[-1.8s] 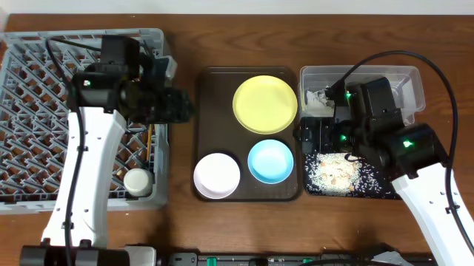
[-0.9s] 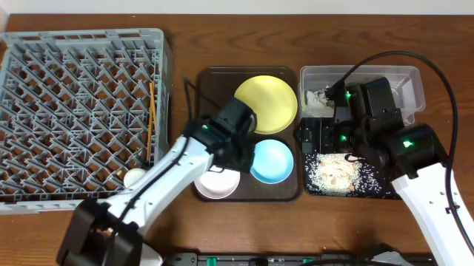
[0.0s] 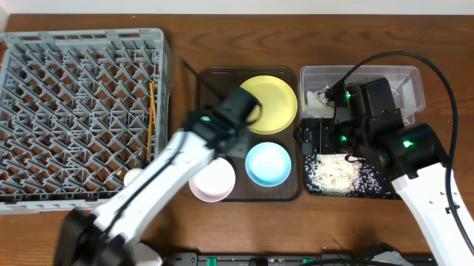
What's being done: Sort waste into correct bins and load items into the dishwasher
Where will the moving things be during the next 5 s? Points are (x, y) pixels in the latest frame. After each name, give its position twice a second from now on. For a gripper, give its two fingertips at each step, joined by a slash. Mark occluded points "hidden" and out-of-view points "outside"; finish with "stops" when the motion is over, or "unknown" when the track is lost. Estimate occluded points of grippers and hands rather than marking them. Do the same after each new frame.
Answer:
light blue bowl: (268, 164) (268, 164) hidden hidden hidden (111, 69) (115, 65) (125, 65) (134, 62) stops
left gripper: (228, 146)/(243, 154) (231, 146)/(248, 154) (205, 126)/(217, 132) (178, 106)/(186, 111) (152, 86)/(156, 89) (98, 68)/(103, 72) (102, 60)/(107, 64) (116, 60)/(121, 62) (123, 61)/(129, 62) (102, 64)/(112, 74) (112, 60)/(122, 78)

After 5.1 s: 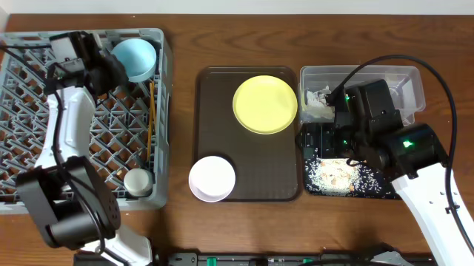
light blue bowl: (133, 60) (142, 69) hidden hidden hidden (98, 78) (112, 78) (116, 77) stops
left gripper: (116, 59)/(126, 78) (119, 63)/(129, 83) (120, 65)/(128, 81) (121, 68)/(128, 78) (117, 71)/(122, 76) (91, 77)/(96, 80) (98, 75)/(104, 77) (104, 73)/(109, 75) stops

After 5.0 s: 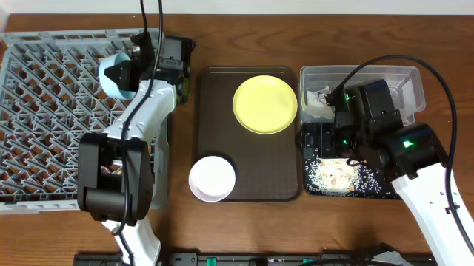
light blue bowl: (116, 76) (124, 81) (137, 88) (144, 92) stops
pale pink bowl: (212, 179) (212, 179) (212, 179) (212, 179) (212, 179) (211, 173) (189, 157) (127, 123) (109, 122) (113, 121) (121, 126)
left gripper: (104, 71)/(110, 72) (113, 72)/(118, 74) (137, 79)/(146, 78) (161, 118)/(178, 121) (178, 167)/(200, 171) (186, 173)/(199, 175) (171, 160)/(177, 163) (111, 125)/(116, 127) (95, 121)/(100, 123) (98, 127)/(104, 129) (105, 134)/(110, 137)

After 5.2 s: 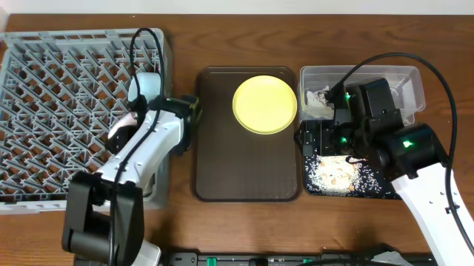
pale pink bowl: (124, 133) hidden (133, 146) stops
yellow plate: (265, 104) (265, 104) (265, 104) (265, 104) (216, 116) (95, 72) (73, 79) (78, 84) (90, 90) (98, 95) (98, 95)
left gripper: (105, 143)/(112, 146) (150, 138)/(170, 146) (225, 106)/(240, 111) (238, 118)/(244, 122) (197, 114)/(203, 116) (73, 75)/(77, 78) (49, 73)/(54, 75) (52, 76)/(57, 78) (50, 79)/(66, 83) (64, 87)/(92, 91) (130, 113)/(173, 113)

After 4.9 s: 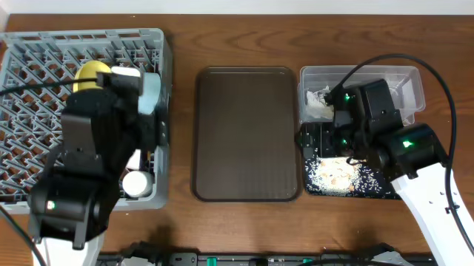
left gripper: (124, 111)/(164, 109) (139, 115)/(187, 119) (129, 111)/(179, 116) (127, 119)/(175, 124) (136, 136)/(180, 142) (141, 147)/(184, 151) stops
right gripper: (295, 137)/(324, 98) (294, 134)/(324, 95) (294, 134)/(324, 95) (294, 134)/(324, 95) (294, 134)/(324, 95) (294, 134)/(324, 95) (295, 134)/(325, 94) (298, 132)/(327, 92) (332, 137)/(369, 114) (352, 149)/(392, 138) (341, 156)/(388, 146)

